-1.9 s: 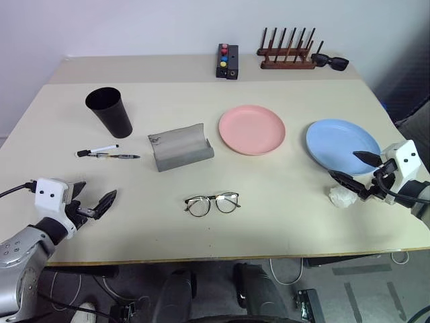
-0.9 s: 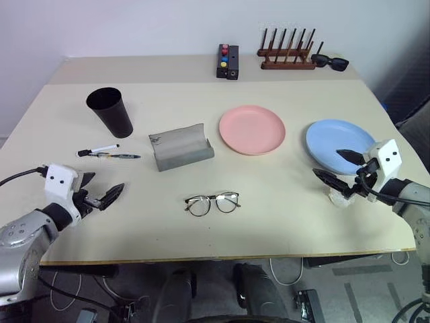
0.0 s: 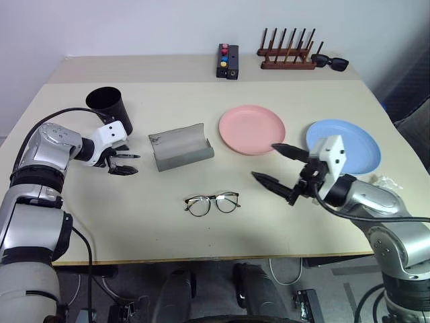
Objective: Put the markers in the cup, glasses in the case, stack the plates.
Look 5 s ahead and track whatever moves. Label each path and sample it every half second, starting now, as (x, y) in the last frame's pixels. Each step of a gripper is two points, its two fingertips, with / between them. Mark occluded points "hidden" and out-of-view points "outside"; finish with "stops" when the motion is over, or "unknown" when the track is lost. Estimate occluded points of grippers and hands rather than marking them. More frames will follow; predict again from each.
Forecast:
clear and black pen: (113, 156) (113, 156) (113, 156) (113, 156) (113, 156) (111, 160) (107, 167) (101, 130) (86, 64) (87, 67) (90, 83)
left gripper: (129, 148)/(138, 172) (131, 156)/(134, 160) (119, 159)/(122, 163) (118, 130)/(120, 133) (121, 143)/(125, 159) (125, 149)/(128, 164) (129, 157)/(132, 164) (111, 112)/(115, 116) (76, 33)/(82, 36) (72, 40)/(78, 41) (77, 61)/(82, 62)
right gripper: (271, 145)/(251, 172) (220, 142)/(203, 177) (200, 139)/(185, 176) (197, 140)/(183, 178) (191, 141)/(178, 179) (191, 140)/(178, 178) (193, 140)/(179, 177) (191, 124)/(173, 158) (187, 96)/(163, 128) stops

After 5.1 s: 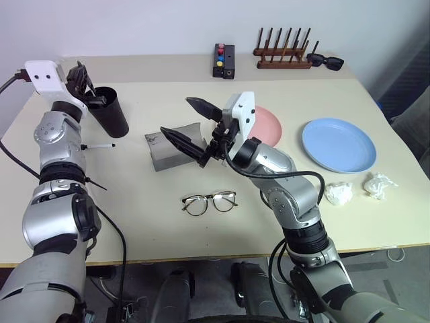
white marker with black cap: (91, 147) (91, 147) (91, 147) (91, 147) (91, 147) (91, 147) (91, 147) (91, 147) (91, 147) (93, 111) (95, 74)
left gripper: (78, 65)/(83, 65) (71, 72)/(98, 71) (60, 54)/(93, 69) (72, 139)/(91, 163) (82, 133)/(102, 152) (93, 131)/(115, 146) (60, 148)/(92, 149) (73, 137)/(93, 131) (93, 140)/(103, 135) (92, 103)/(101, 100) (90, 65)/(98, 64)
right gripper: (185, 98)/(160, 128) (185, 98)/(160, 128) (189, 100)/(163, 128) (186, 103)/(161, 132) (187, 104)/(163, 133) (189, 105)/(165, 133) (189, 108)/(165, 135) (185, 110)/(162, 140) (189, 115)/(166, 143) (189, 110)/(165, 138) (189, 104)/(164, 133)

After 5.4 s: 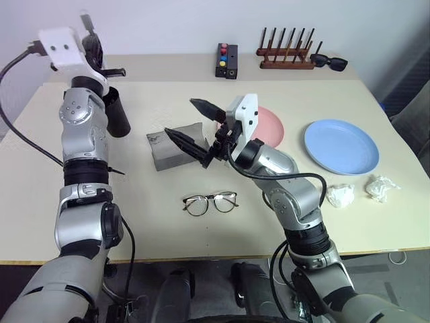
white marker with black cap: (96, 45) (95, 69) (91, 80) hidden hidden (108, 114) stops
grey glasses case: (179, 147) (179, 147) (179, 147) (179, 147) (179, 147) (175, 147) (176, 143) (176, 141) (178, 145) (180, 150) (183, 161)
left gripper: (89, 36)/(96, 36) (88, 60)/(94, 59) (84, 71)/(90, 71) (75, 74)/(94, 73) (91, 51)/(114, 55) (156, 134)/(166, 148) (174, 164)/(178, 170) (168, 134)/(178, 150) (168, 141)/(177, 155) (170, 161)/(175, 166) (172, 180)/(175, 183)
right gripper: (189, 100)/(164, 129) (189, 96)/(163, 125) (188, 95)/(162, 124) (188, 96)/(162, 125) (202, 101)/(178, 129) (211, 119)/(192, 152) (214, 126)/(194, 160) (212, 129)/(193, 162) (212, 129)/(192, 162) (212, 129)/(192, 161) (210, 147)/(195, 182)

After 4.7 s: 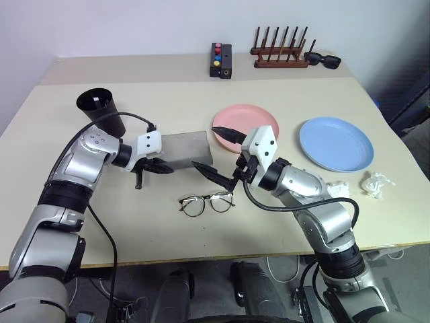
grey glasses case: (181, 151) (184, 166) (184, 168) (184, 168) (184, 168) (184, 168) (184, 168) (184, 168) (185, 168) (185, 170) (185, 176)
clear-lens eyeglasses: (211, 204) (211, 204) (211, 204) (211, 204) (210, 206) (209, 209) (210, 208) (198, 178) (188, 166) (186, 177) (185, 182)
left gripper: (171, 168)/(174, 171) (172, 184)/(175, 189) (172, 177)/(176, 191) (177, 155)/(180, 175) (194, 177)/(194, 192) (210, 198)/(208, 209) (213, 203)/(213, 210) (201, 174)/(201, 179) (191, 164)/(191, 168) (188, 174)/(189, 181) (183, 155)/(187, 174)
right gripper: (212, 129)/(191, 161) (211, 156)/(198, 191) (219, 168)/(209, 203) (229, 174)/(219, 207) (234, 172)/(223, 205) (240, 171)/(228, 203) (241, 170)/(228, 201) (251, 166)/(237, 198) (251, 168)/(239, 200) (243, 174)/(232, 207) (244, 173)/(233, 204)

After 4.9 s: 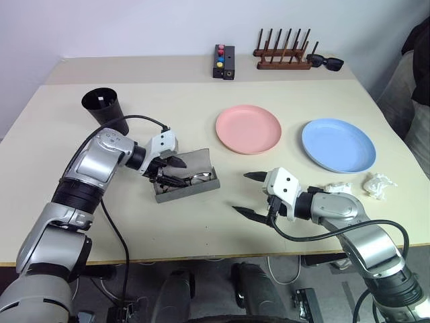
pink plate: (249, 129) (249, 129) (249, 129) (249, 129) (249, 129) (249, 129) (249, 129) (249, 129) (249, 129) (252, 126) (271, 124)
left gripper: (187, 167)/(188, 185) (167, 106)/(181, 128) (180, 141)/(185, 152) (179, 141)/(179, 144) (179, 168)/(179, 170) (188, 181)/(189, 184) (186, 163)/(187, 165) (180, 145)/(181, 148) (185, 152)/(186, 155) (187, 158)/(188, 161) (192, 169)/(192, 172)
right gripper: (243, 175)/(232, 207) (247, 163)/(233, 194) (246, 162)/(231, 193) (246, 164)/(232, 195) (246, 164)/(232, 195) (245, 164)/(231, 195) (247, 159)/(232, 190) (258, 146)/(241, 174) (264, 135)/(251, 163) (255, 139)/(250, 158) (267, 145)/(267, 154)

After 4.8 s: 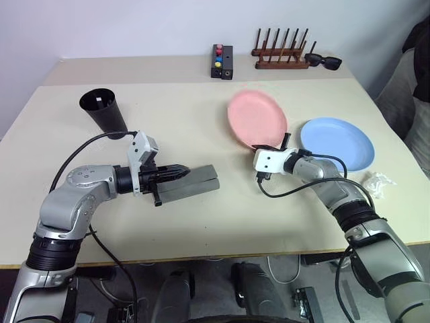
pink plate: (257, 120) (292, 130) (327, 140) (343, 145) stops
crumpled white tissue: hidden hidden (339, 193) (340, 193) (342, 194) (344, 171) (345, 144) (340, 158) stops
crumpled white tissue: (380, 187) (380, 187) (380, 187) hidden hidden (380, 187) (380, 187) (380, 187) (382, 183) (371, 155) (353, 142)
left gripper: (189, 169)/(190, 172) (195, 169)/(196, 172) (201, 170)/(201, 173) (210, 174)/(211, 176) (225, 180)/(225, 183) (242, 185)/(242, 188) (247, 185)/(247, 187) (249, 182)/(249, 185) (250, 181)/(250, 184) (247, 174)/(248, 176) (241, 164)/(242, 167)
right gripper: (252, 145)/(254, 150) (288, 146)/(286, 159) (325, 146)/(319, 168) (342, 160)/(333, 185) (346, 183)/(336, 201) (347, 169)/(342, 174) (363, 139)/(350, 147) (389, 163)/(365, 174) (390, 180)/(374, 186) (371, 159)/(361, 162) (366, 145)/(345, 151)

